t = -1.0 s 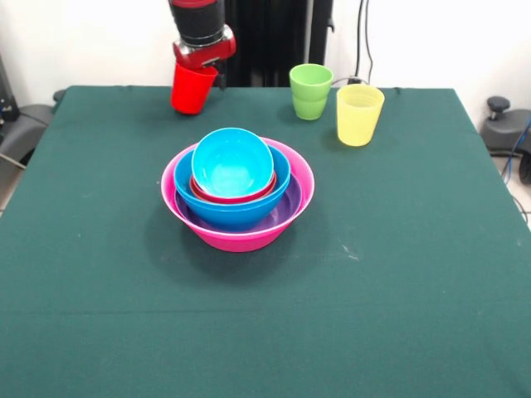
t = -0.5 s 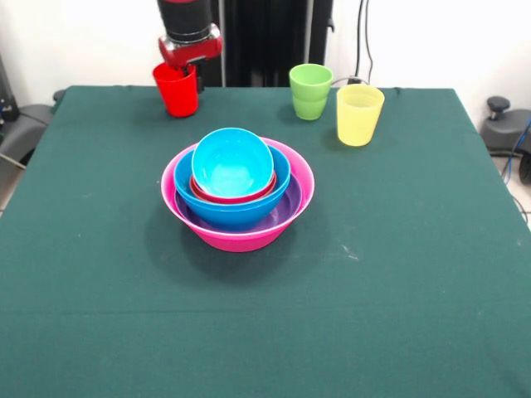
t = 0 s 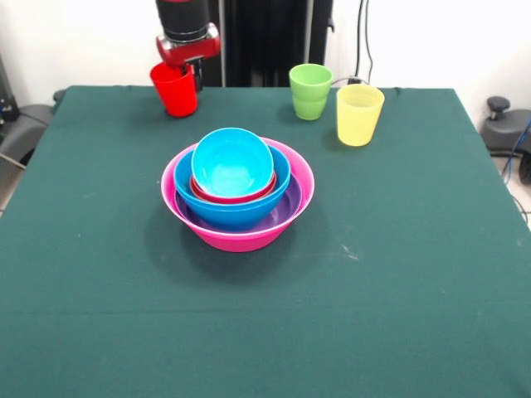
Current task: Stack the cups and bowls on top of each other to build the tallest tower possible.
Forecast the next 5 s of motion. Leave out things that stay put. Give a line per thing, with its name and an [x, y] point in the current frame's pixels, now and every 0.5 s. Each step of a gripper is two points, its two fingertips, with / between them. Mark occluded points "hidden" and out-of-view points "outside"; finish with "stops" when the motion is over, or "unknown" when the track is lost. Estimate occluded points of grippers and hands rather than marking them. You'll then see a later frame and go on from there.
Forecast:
red cup: [175, 89] [163, 59] [160, 40] [169, 43] [175, 33] [181, 52] [199, 110] [195, 114] [183, 94] [179, 54] [189, 50]
gripper: [198, 93]/[198, 93] [188, 69]/[188, 69] [186, 43]/[186, 43] [198, 51]/[198, 51] [205, 34]/[205, 34] [214, 73]/[214, 73] [235, 126]/[235, 126] [227, 126]/[227, 126] [215, 107]/[215, 107] [212, 54]/[212, 54] [218, 43]/[218, 43]

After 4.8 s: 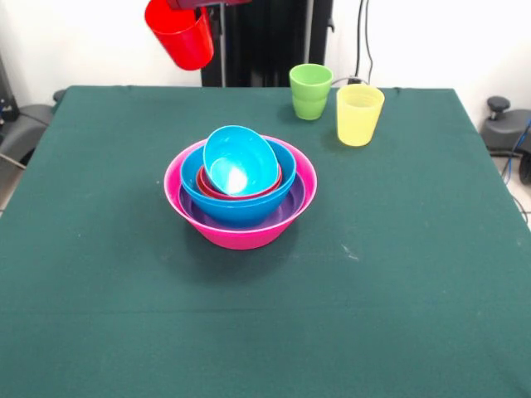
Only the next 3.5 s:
red cup: [180, 32] [198, 67] [210, 87] [199, 66] [179, 37] [171, 41] [164, 44] [170, 37]
gripper: [214, 38]/[214, 38] [227, 67]/[227, 67] [244, 97]/[244, 97] [235, 88]/[235, 88] [212, 42]/[212, 42] [209, 46]/[209, 46] [198, 56]/[198, 56] [202, 45]/[202, 45]

